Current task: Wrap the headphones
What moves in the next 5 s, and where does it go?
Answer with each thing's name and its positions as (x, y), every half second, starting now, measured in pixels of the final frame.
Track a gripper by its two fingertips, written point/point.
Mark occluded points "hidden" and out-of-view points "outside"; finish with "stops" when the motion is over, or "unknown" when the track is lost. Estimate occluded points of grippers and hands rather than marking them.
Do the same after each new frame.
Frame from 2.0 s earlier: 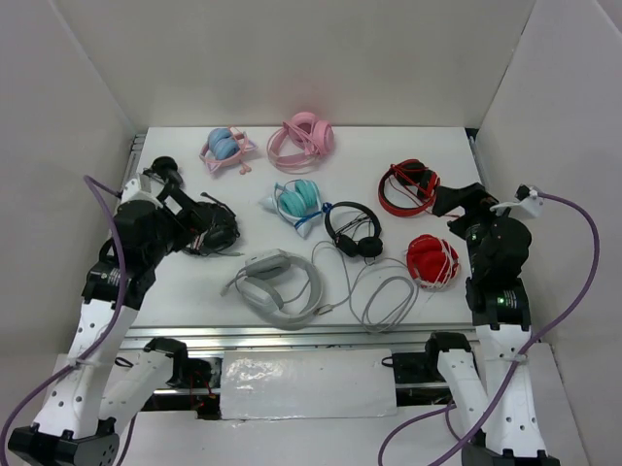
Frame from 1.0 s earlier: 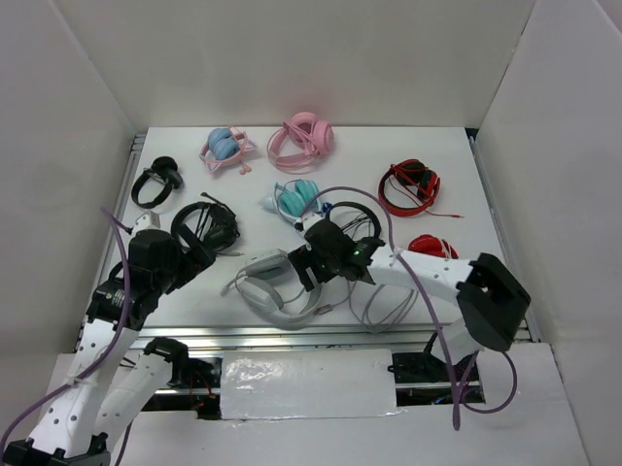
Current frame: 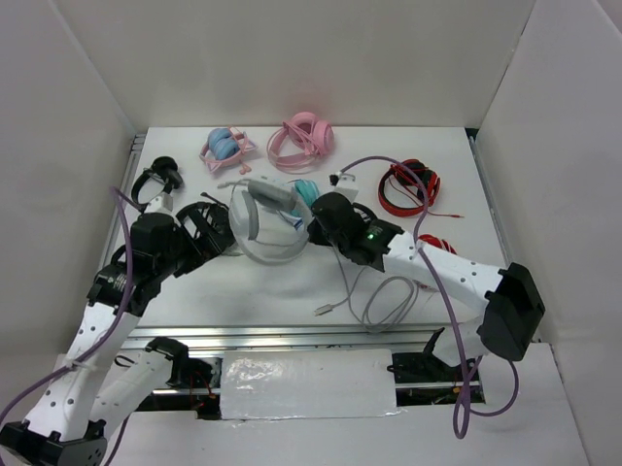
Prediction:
grey-white headset with cable: (269, 217) (257, 180) (269, 181) (271, 174) (272, 175) (277, 188) (280, 193) (283, 196) (294, 202) stops
robot's left gripper: (201, 256)/(228, 241) (242, 239)/(271, 223) (247, 241)/(275, 218) (241, 230)/(267, 206) (248, 216)/(252, 212) (242, 214)/(247, 213) (247, 213)/(252, 212) (247, 213)/(254, 212) (253, 216)/(282, 211) (257, 227)/(288, 218) (256, 231)/(280, 222)
robot's right gripper: (311, 228)/(311, 228) (295, 211)/(295, 211) (306, 214)/(306, 214) (309, 206)/(309, 206) (308, 204)/(308, 204) (298, 203)/(333, 199) (303, 197)/(322, 197) (310, 198)/(324, 199) (322, 202)/(336, 206) stops

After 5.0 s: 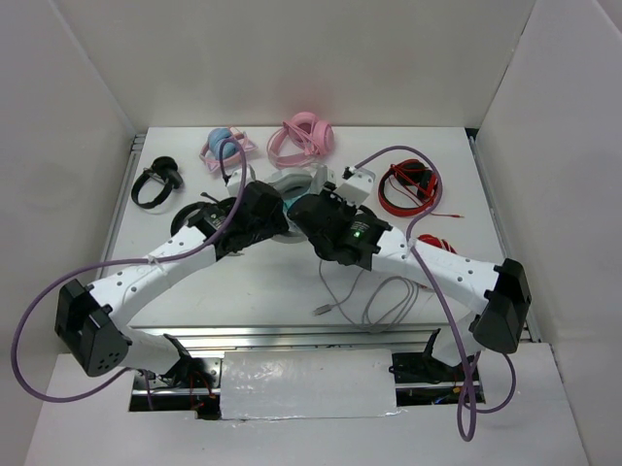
grey-white headset with cable: (294, 201) (283, 204) (276, 140) (261, 107) (244, 97) (253, 123) (263, 151) (291, 217) (323, 269) (315, 233) (308, 197)
small black headphones: (354, 230) (354, 230) (354, 230) (354, 230) (354, 230) (354, 230) (354, 230) hidden (377, 249) stops
robot's left gripper: (255, 231)/(281, 221) (254, 228)/(259, 227) (231, 164)/(237, 162) (206, 108)/(213, 107) (190, 104)/(196, 103) (210, 145)/(215, 144) (223, 169)/(227, 167) (259, 211)/(264, 212) (283, 241)/(287, 244) (284, 234)/(288, 238) (273, 173)/(278, 177)
robot's right gripper: (321, 202)/(334, 208) (303, 216)/(328, 223) (337, 221)/(368, 212) (315, 245)/(341, 233) (310, 262)/(311, 261) (350, 228)/(350, 228) (331, 258)/(331, 258) (315, 217)/(315, 217) (365, 164)/(365, 164) (334, 192)/(334, 192) (311, 239)/(315, 231)

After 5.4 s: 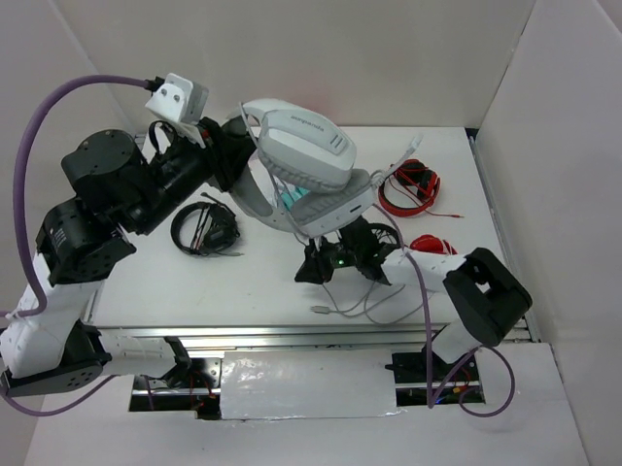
grey-white headset with cable: (301, 167) (272, 139) (267, 152) (282, 193) (293, 231) (284, 196) (250, 149) (221, 129) (234, 159) (283, 219) (321, 260)
robot's left gripper: (251, 134)/(258, 138) (217, 124)/(224, 124) (219, 165)/(224, 164) (247, 194)/(251, 194) (263, 244)/(267, 244) (258, 228)/(263, 228) (213, 147)/(217, 145) (194, 158)/(197, 154) (185, 202)/(189, 199) (239, 221)/(244, 221) (286, 242)/(290, 245)
robot's right gripper: (294, 278)/(296, 274) (312, 288)/(312, 288) (352, 249)/(352, 249) (404, 214)/(404, 214) (451, 191)/(451, 191) (449, 195)/(449, 195) (393, 226)/(393, 226) (355, 258)/(355, 258) (345, 252)/(345, 252) (364, 198)/(364, 198) (351, 160)/(351, 160)

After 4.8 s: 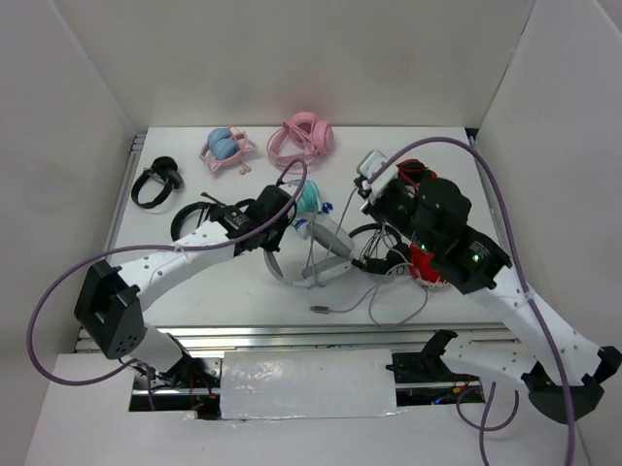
grey-white headset with cable: (313, 251) (330, 271) (319, 241) (307, 184) (283, 173) (239, 114) (264, 165) (296, 220) (320, 255) (316, 222) (300, 176)
robot's left gripper: (269, 237)/(274, 239) (296, 242)/(300, 246) (283, 199)/(288, 203) (255, 139)/(262, 144) (221, 141)/(228, 144) (185, 127)/(191, 126) (207, 192)/(213, 192) (257, 231)/(262, 232) (284, 238)/(289, 241) (278, 193)/(284, 197) (249, 147)/(256, 151)
robot's right gripper: (355, 179)/(355, 179) (337, 173)/(337, 173) (320, 197)/(322, 190) (270, 242)/(271, 237) (298, 277)/(298, 277) (321, 282)/(321, 282) (346, 221)/(346, 221) (354, 143)/(354, 143) (328, 166)/(328, 166) (304, 209)/(305, 206) (278, 239)/(278, 239)

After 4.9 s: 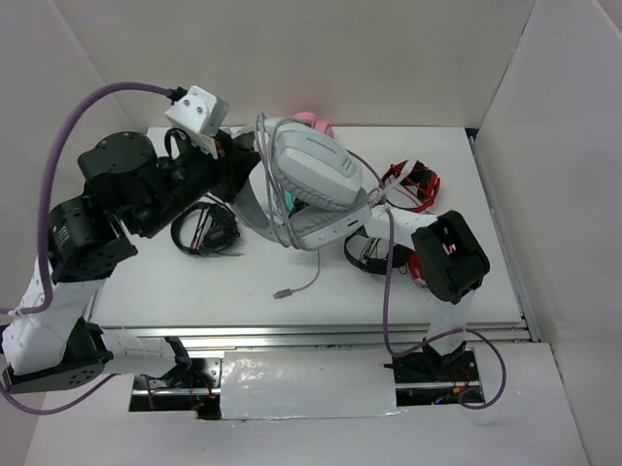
grey-white headset with cable: (304, 183) (289, 156) (231, 142) (263, 202) (297, 246) (317, 280) (328, 244) (321, 214) (303, 215) (286, 244) (288, 264)
teal cat-ear headphones: (296, 204) (296, 204) (296, 204) (301, 205) (313, 210) (321, 213) hidden (321, 213) stops
robot's left gripper: (255, 150)/(262, 153) (229, 142)/(236, 144) (183, 158)/(189, 157) (220, 213)/(225, 213) (263, 249)/(268, 251) (282, 258)/(286, 261) (290, 207)/(295, 211) (271, 190)/(277, 192) (245, 191)/(251, 191) (238, 253)/(243, 252) (247, 270)/(252, 269)
robot's right gripper: (278, 234)/(278, 232) (296, 281)/(296, 281) (307, 285)/(307, 285) (332, 216)/(332, 216) (327, 190)/(327, 190) (313, 202)/(314, 200) (293, 228)/(295, 221) (296, 265)/(296, 264) (291, 284)/(292, 282) (293, 308)/(294, 306) (285, 316)/(286, 315)

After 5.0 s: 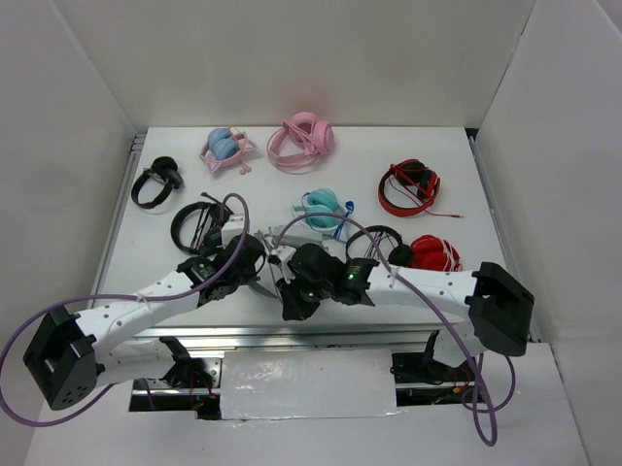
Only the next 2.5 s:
robot's left gripper: (247, 269)/(252, 268) (248, 280)/(253, 279) (250, 282)/(255, 282) (249, 283)/(261, 282) (235, 283)/(264, 280) (213, 267)/(246, 258)
robot's right gripper: (284, 316)/(285, 315) (288, 320)/(289, 319) (284, 312)/(286, 311) (277, 302)/(287, 299) (269, 296)/(295, 286) (273, 278)/(298, 263)

